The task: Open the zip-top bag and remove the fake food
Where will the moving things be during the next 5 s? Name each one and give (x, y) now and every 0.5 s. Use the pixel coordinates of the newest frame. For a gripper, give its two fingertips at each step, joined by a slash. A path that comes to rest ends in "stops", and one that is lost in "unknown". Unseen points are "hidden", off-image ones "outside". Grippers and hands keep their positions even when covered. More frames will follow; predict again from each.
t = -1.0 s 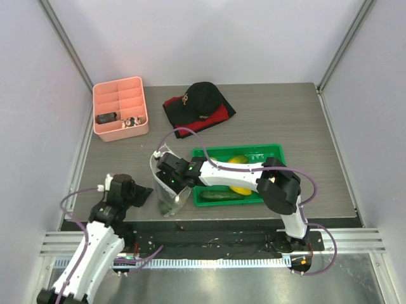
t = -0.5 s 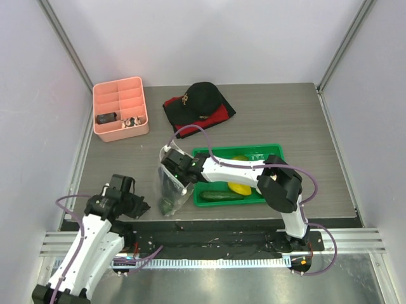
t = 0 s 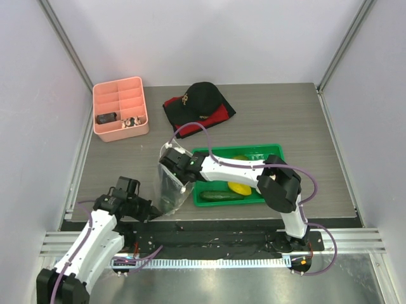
clear polka-dot zip-top bag: (173, 180) (172, 178) (169, 175) (169, 175) (170, 172) (171, 170) (173, 168) (169, 161) (166, 156) (170, 160) (169, 151)
dark green fake avocado: (167, 204) (167, 201) (166, 196) (167, 193) (171, 188) hidden hidden hidden hidden hidden hidden
robot's left gripper: (161, 214)/(161, 214) (166, 209)/(166, 209) (157, 208)/(157, 208) (137, 200)/(138, 197) (146, 168)/(153, 160) (151, 160)/(159, 152) (149, 159)/(149, 159) (155, 157)/(155, 157) (151, 160)/(151, 160) (154, 162)/(154, 162) (156, 162)/(156, 162)
robot's right gripper: (162, 193)/(178, 191) (163, 198)/(177, 196) (158, 196)/(173, 193) (165, 195)/(178, 190) (165, 184)/(178, 177) (167, 185)/(180, 177) (170, 185)/(182, 177) (157, 172)/(170, 163) (157, 167)/(172, 161) (166, 180)/(178, 171) (159, 159)/(175, 156)

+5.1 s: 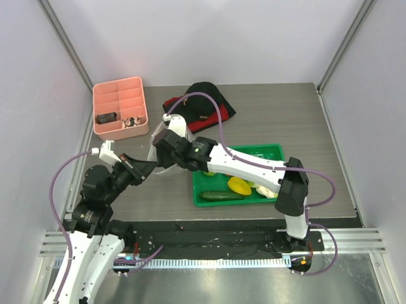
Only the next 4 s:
clear polka-dot zip-top bag: (169, 149) (173, 149) (165, 149) (170, 148) (174, 151) (166, 169) (148, 180) (147, 173) (144, 171)
dark green fake avocado: hidden hidden (164, 162) (170, 163) (174, 162) (185, 153) (207, 162) (218, 180) (218, 180)
robot's left gripper: (157, 163)/(157, 163) (137, 173)/(149, 164) (131, 182)/(134, 161) (137, 168)/(135, 152) (141, 153)/(141, 149) (135, 159)/(135, 159) (117, 171)/(118, 170) (112, 164)/(130, 147) (159, 168)/(180, 164)
robot's right gripper: (160, 159)/(175, 157) (159, 162)/(173, 160) (158, 168)/(170, 164) (165, 168)/(175, 164) (170, 171)/(178, 166) (178, 163)/(188, 157) (202, 174)/(215, 170) (211, 184)/(224, 179) (216, 178)/(237, 172)

